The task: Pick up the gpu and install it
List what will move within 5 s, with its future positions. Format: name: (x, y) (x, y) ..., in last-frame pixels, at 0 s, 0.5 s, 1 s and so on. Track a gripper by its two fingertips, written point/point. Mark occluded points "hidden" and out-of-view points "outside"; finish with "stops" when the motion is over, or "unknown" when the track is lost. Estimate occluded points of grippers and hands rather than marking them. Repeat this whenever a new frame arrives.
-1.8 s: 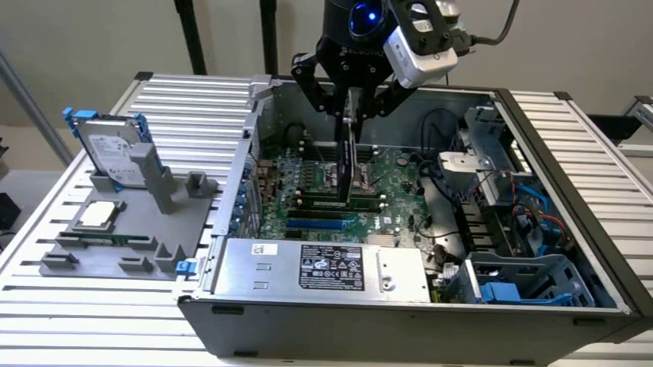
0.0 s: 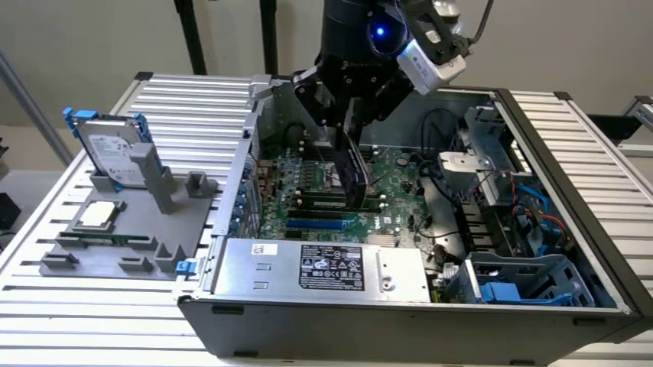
gripper: (345, 147)/(345, 147) (344, 151)/(344, 151) (344, 154)/(344, 154) (344, 157)/(344, 157) (343, 160)/(343, 160) (343, 162)/(343, 162) (343, 165)/(343, 165) (342, 167)/(342, 167) (342, 170)/(342, 170) stops

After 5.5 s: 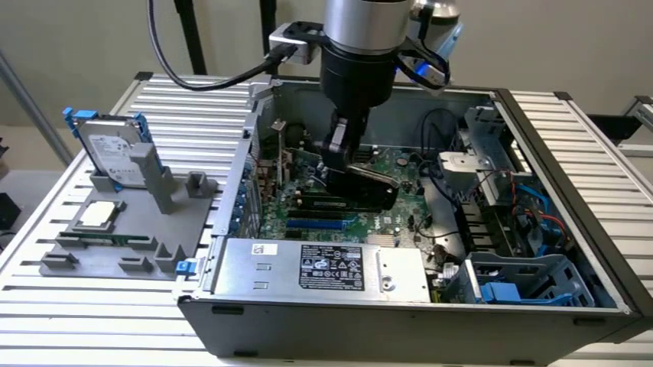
black graphics card: (343, 180) (343, 183) (342, 186) (341, 188) (334, 192) (327, 195) (323, 198) (323, 198) (323, 198) stops
gripper: (343, 176)/(343, 176) (343, 179)/(343, 179) (343, 183)/(343, 183) (342, 185)/(342, 185) (330, 188)/(330, 188) (326, 192)/(326, 192) (324, 196)/(324, 196) stops

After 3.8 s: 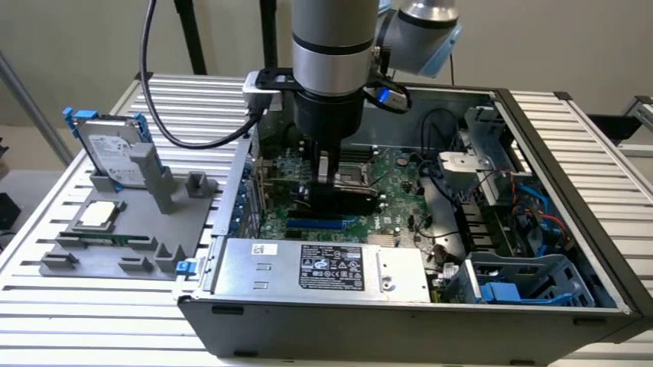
black graphics card: (323, 198) (322, 199) (320, 201) (318, 202) (317, 204) (315, 204) (314, 205) stops
gripper: (324, 196)/(324, 196) (324, 197)/(324, 197) (323, 198)/(323, 198) (321, 200)/(321, 200) (319, 202)/(319, 202) (318, 204)/(318, 204) stops

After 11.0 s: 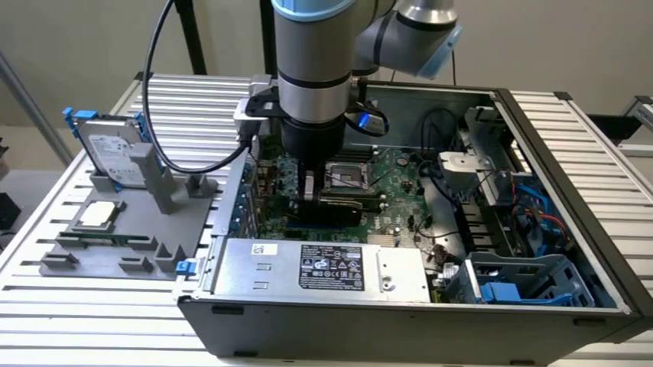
gripper: (312, 210)/(312, 210) (312, 211)/(312, 211) (312, 211)/(312, 211) (312, 211)/(312, 211) (312, 211)/(312, 211) (311, 212)/(311, 212) (311, 213)/(311, 213) (313, 186)/(309, 231) (313, 184)/(309, 228) (313, 184)/(310, 212) (312, 191)/(312, 191)

